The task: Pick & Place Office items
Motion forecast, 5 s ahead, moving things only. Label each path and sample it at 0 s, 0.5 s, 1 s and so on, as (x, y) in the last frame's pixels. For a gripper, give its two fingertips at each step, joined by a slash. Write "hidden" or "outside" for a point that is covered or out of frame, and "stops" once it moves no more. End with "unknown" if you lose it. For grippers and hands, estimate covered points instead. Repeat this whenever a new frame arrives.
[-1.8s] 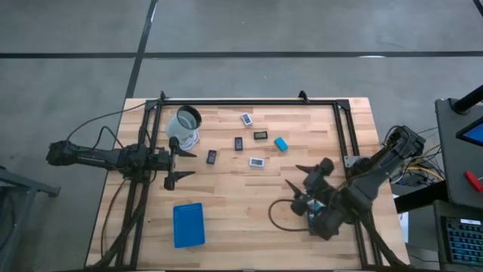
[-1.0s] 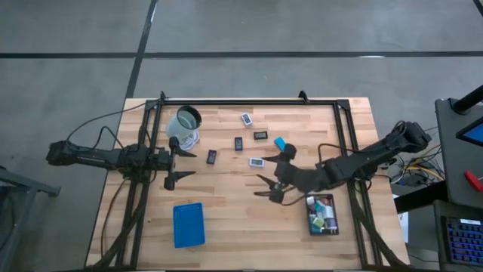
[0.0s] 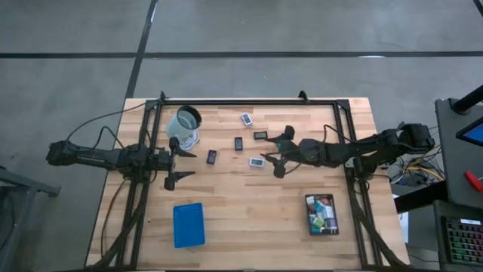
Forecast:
robot's left gripper: (197, 157)/(196, 172) (197, 157)/(196, 172) (197, 157)/(196, 172) (197, 155)/(196, 170) (197, 155)/(196, 170) (196, 148)/(197, 163) (196, 141)/(205, 150) (203, 149)/(213, 158) (202, 151)/(214, 157) (205, 154)/(217, 158) (206, 155)/(218, 160)

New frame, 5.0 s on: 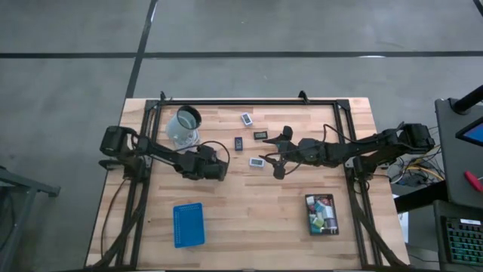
black digital hygrometer: (211, 157) (211, 157) hidden hidden (216, 152) (214, 155) (210, 163) (205, 177) (192, 199) (185, 216) (186, 221)
robot's left gripper: (206, 155)/(218, 160) (207, 156)/(218, 160) (209, 157)/(215, 159) (209, 157)/(216, 159) (210, 153)/(217, 155) (211, 150)/(218, 155) (206, 162)/(212, 168) (203, 175)/(208, 182) (192, 196)/(195, 203) (187, 211)/(189, 219) (189, 217)/(190, 226)

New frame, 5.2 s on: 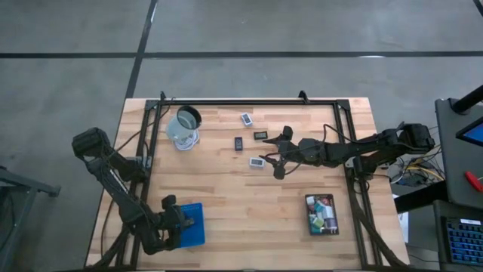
robot's left gripper: (189, 218)/(190, 226) (190, 216)/(191, 225) (190, 216)/(192, 225) (190, 215)/(192, 226) (190, 215)/(192, 227) (190, 214)/(191, 226) (201, 184)/(207, 194) (214, 168)/(221, 176) (216, 167)/(226, 175) (233, 150)/(245, 155) (234, 143)/(246, 145)

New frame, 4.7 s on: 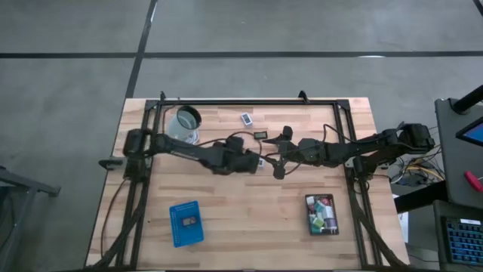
robot's left gripper: (235, 144)/(248, 148) (233, 140)/(245, 142) (231, 134)/(244, 135) (229, 136)/(241, 136) (232, 139)/(243, 140) (232, 141)/(244, 142) (233, 141)/(243, 142) (235, 141)/(241, 142) (235, 141)/(242, 142) (231, 139)/(238, 140) (227, 139)/(234, 141)

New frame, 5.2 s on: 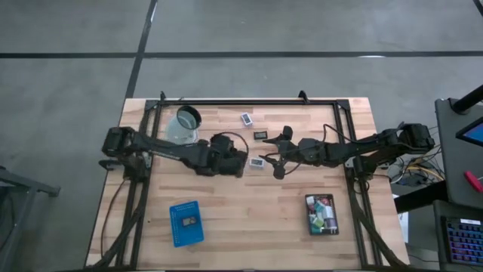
black digital hygrometer: hidden (226, 179) (206, 216) hidden hidden hidden hidden hidden hidden hidden hidden
robot's left gripper: (225, 142)/(233, 144) (224, 173)/(231, 179) (207, 210)/(212, 218) (189, 219)/(194, 226) (189, 223)/(194, 229) (188, 225)/(193, 230) (188, 225)/(193, 231) (188, 226)/(194, 233) (187, 225)/(195, 234) (186, 225)/(194, 234) (188, 215)/(196, 224)

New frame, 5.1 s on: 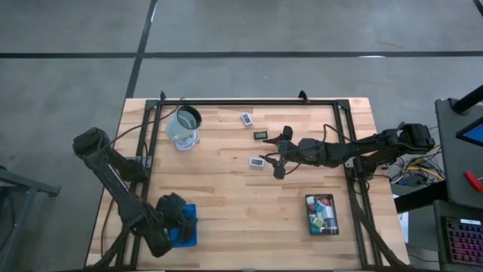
robot's left gripper: (190, 210)/(199, 219) (209, 185)/(218, 196) (225, 173)/(232, 186) (235, 175)/(239, 189) (242, 163)/(244, 177) (248, 153)/(250, 166) (258, 154)/(259, 166) (257, 158)/(257, 170) stops

